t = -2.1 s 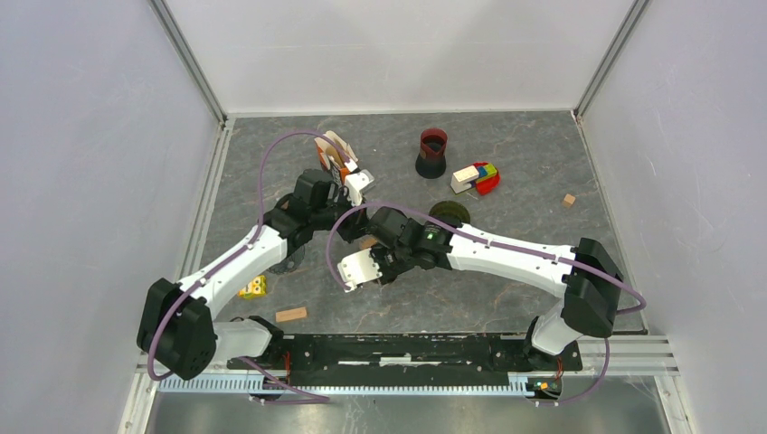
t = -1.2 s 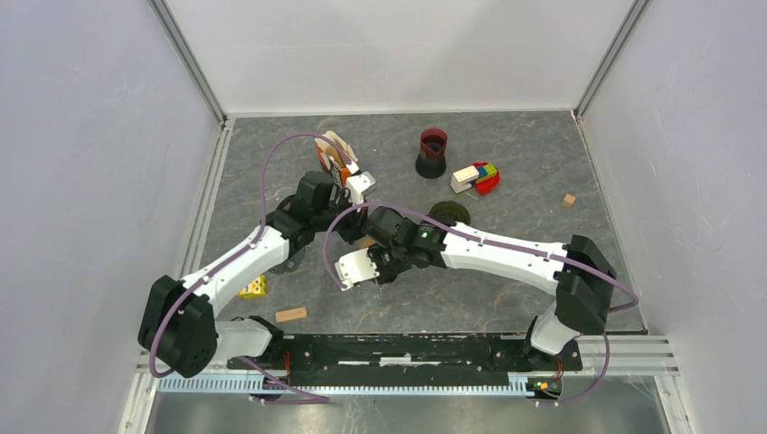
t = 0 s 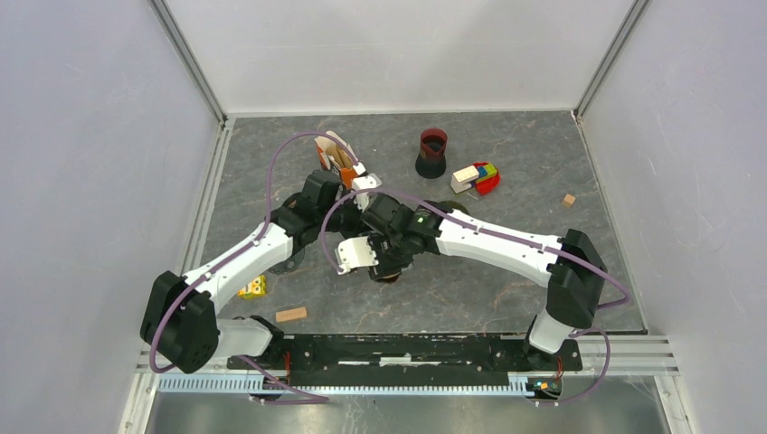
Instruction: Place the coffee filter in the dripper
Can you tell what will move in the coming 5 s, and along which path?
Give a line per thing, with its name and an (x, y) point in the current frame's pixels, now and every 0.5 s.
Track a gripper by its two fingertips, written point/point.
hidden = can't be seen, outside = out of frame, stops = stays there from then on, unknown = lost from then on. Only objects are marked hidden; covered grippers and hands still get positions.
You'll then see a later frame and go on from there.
robot's right gripper: (393, 265)/(386, 246) (394, 263)/(387, 241) (397, 259)/(391, 235) (400, 257)/(393, 233) (402, 254)/(397, 229) (405, 256)/(398, 230) stops

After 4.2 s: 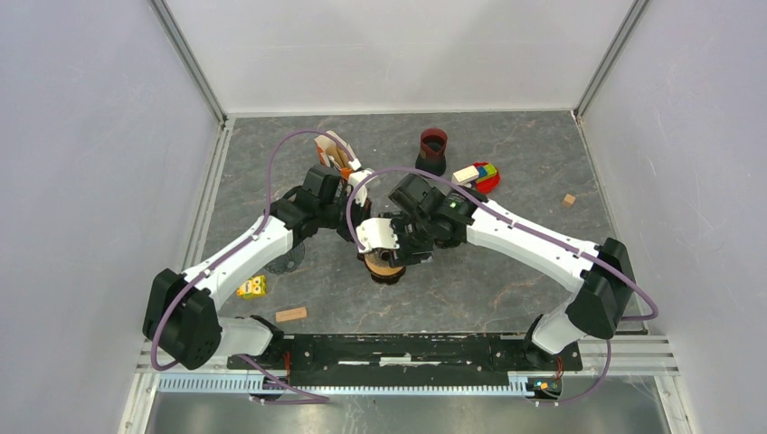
robot's left gripper: (377, 235)/(377, 235) (375, 233)/(377, 234) (372, 225)/(382, 232) (362, 210)/(376, 218) (327, 150)/(346, 153) (333, 138)/(346, 139) (335, 155)/(346, 156) (338, 159)/(348, 161) (346, 154)/(346, 154) (341, 150)/(349, 151) (343, 157)/(347, 158)
robot's right gripper: (409, 259)/(402, 233) (409, 258)/(403, 232) (411, 258)/(405, 232) (419, 251)/(415, 224) (432, 220)/(436, 194) (435, 222)/(440, 196) (438, 220)/(444, 195) (438, 221)/(443, 196) (438, 224)/(443, 199) stops

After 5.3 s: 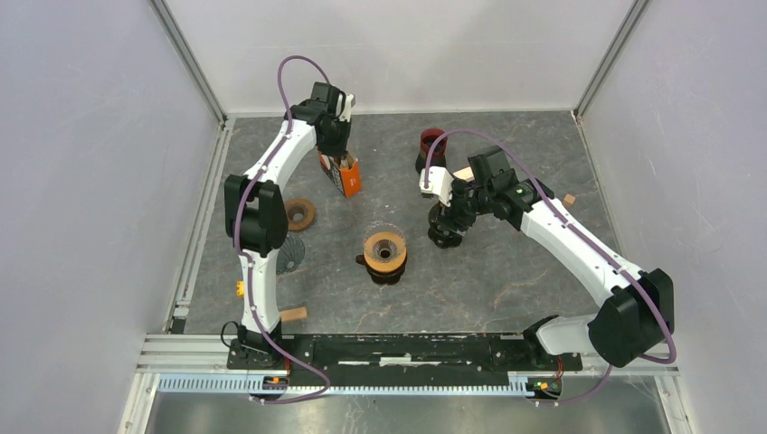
brown paper coffee filter: (337, 157) (337, 157) (337, 157) (337, 157) (337, 157) (337, 156) (333, 151) (345, 159) (359, 171) (370, 183) (373, 185)
robot's left gripper: (345, 157)/(345, 157) (341, 142)/(341, 142) (340, 154)/(348, 155) (339, 157)/(350, 158) (342, 152)/(346, 152) (341, 150)/(341, 150) (332, 133)/(332, 133) (339, 129)/(339, 129) (371, 156)/(371, 156) (380, 163)/(380, 163) (382, 165)/(382, 165)
robot's right gripper: (439, 226)/(444, 202) (439, 226)/(444, 202) (438, 227)/(443, 203) (438, 229)/(442, 205) (437, 230)/(441, 206) (437, 232)/(441, 208) (435, 227)/(439, 203) (411, 185)/(418, 155) (391, 177)/(394, 142) (390, 189)/(387, 173) (388, 186)/(388, 186)

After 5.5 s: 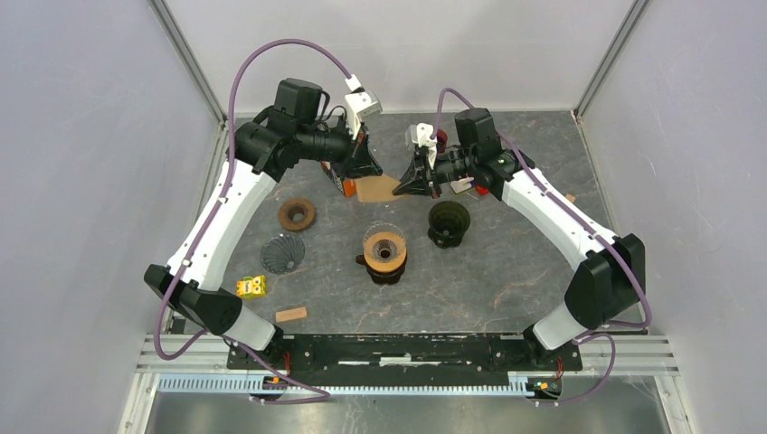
brown paper coffee filter: (378, 189) (378, 193) (380, 197) (380, 197) (380, 195) (380, 195) (380, 198) (382, 205) (382, 211) stops
robot's left gripper: (382, 170)/(382, 170) (382, 172)/(382, 173) (383, 179)/(383, 179) (385, 183)/(385, 183) (387, 185)/(387, 185) (387, 186)/(387, 186) (385, 185)/(387, 188) (375, 174)/(383, 195) (379, 181)/(386, 205) stops
robot's right gripper: (393, 191)/(393, 191) (395, 193)/(395, 193) (396, 190)/(396, 190) (396, 190)/(396, 190) (396, 189)/(396, 189) (396, 195)/(396, 195) (398, 198)/(398, 198) (400, 205)/(400, 205) (400, 208)/(400, 208) stops

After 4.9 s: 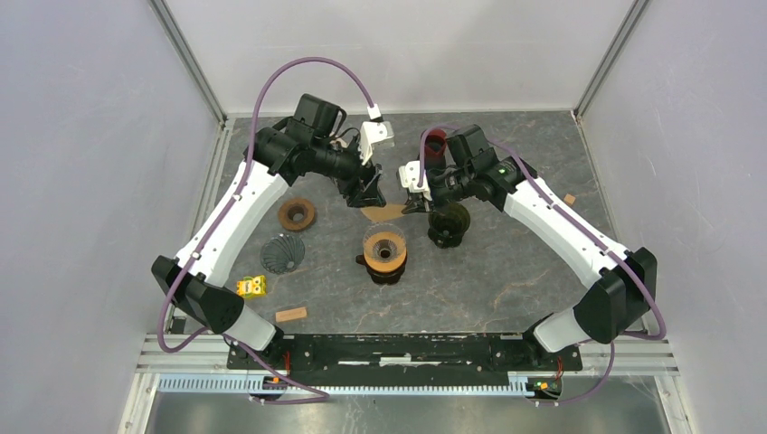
robot's left gripper: (379, 181)/(386, 203) (380, 182)/(386, 202) (383, 191)/(386, 204) (381, 186)/(385, 196) (382, 194)/(386, 207) (383, 197)/(386, 210) (383, 200)/(387, 213) (383, 202)/(387, 215) (384, 202)/(387, 215) (384, 202)/(388, 215) (387, 182)/(394, 192)

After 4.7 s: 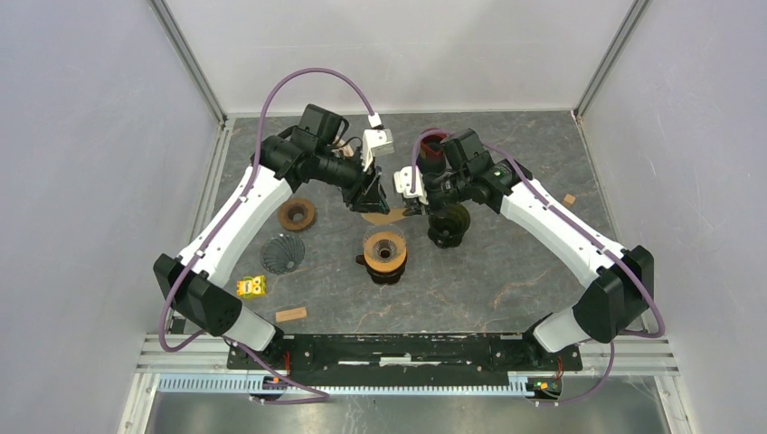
brown paper coffee filter: (386, 216) (398, 209) stops
robot's left gripper: (386, 198)/(389, 210) (387, 178)/(396, 187) (392, 191)/(401, 199) (393, 196)/(401, 205) (393, 197)/(401, 206) (393, 198)/(401, 208) (393, 199)/(400, 210) (388, 191)/(397, 204) (385, 195)/(394, 207) (387, 199)/(396, 211) (388, 200)/(397, 212)
robot's right gripper: (403, 213)/(403, 213) (416, 205)/(416, 205) (417, 199)/(417, 199) (417, 202)/(417, 202) stops

